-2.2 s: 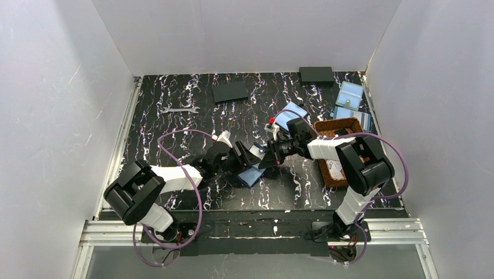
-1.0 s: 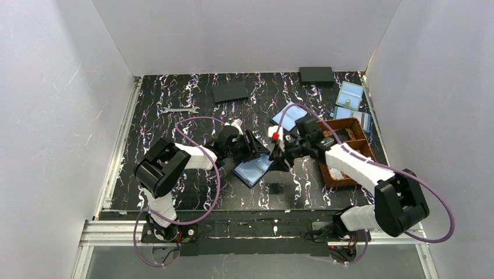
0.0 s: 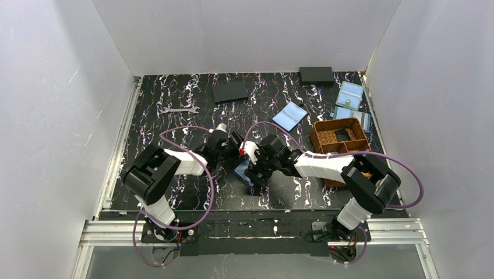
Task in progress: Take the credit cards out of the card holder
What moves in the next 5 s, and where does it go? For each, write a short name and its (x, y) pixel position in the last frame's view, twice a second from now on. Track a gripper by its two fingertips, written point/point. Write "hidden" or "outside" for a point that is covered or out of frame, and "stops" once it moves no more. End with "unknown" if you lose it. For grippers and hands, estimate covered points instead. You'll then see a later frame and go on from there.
left gripper: (248, 150)/(242, 158) (239, 155)/(231, 164) (231, 160)/(219, 171) (234, 162)/(224, 171) (239, 165)/(231, 172) (242, 165)/(235, 171) (243, 166)/(238, 171) (248, 163)/(242, 167) (252, 159)/(246, 163) (250, 159)/(244, 164) (245, 160)/(241, 166)
right gripper: (249, 176)/(260, 187) (248, 174)/(259, 182) (247, 171)/(259, 178) (250, 171)/(260, 176) (253, 172)/(261, 173) (254, 173)/(263, 174) (255, 176)/(267, 177) (259, 173)/(273, 175) (264, 168)/(279, 172) (259, 177)/(275, 181) (255, 182)/(272, 187)

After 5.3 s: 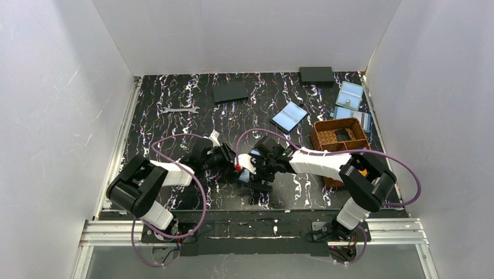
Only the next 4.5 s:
blue card holder: (254, 169) (254, 170) (254, 171) (253, 172) (253, 172) (252, 178) (254, 180) (255, 182) (257, 179) (260, 175)
left gripper: (243, 161)/(239, 167) (243, 166)/(237, 172) (242, 171)/(236, 176) (241, 173)/(234, 178) (240, 174)/(233, 180) (243, 170)/(236, 177) (246, 168)/(239, 175) (250, 165)/(241, 173) (252, 165)/(244, 173) (255, 165)/(247, 174)
right gripper: (252, 186)/(269, 190) (251, 182)/(267, 188) (249, 179)/(265, 186) (250, 177)/(264, 183) (251, 176)/(262, 180) (254, 179)/(260, 178) (255, 181)/(261, 179) (257, 183)/(263, 181) (258, 183)/(266, 180) (259, 183)/(270, 180)

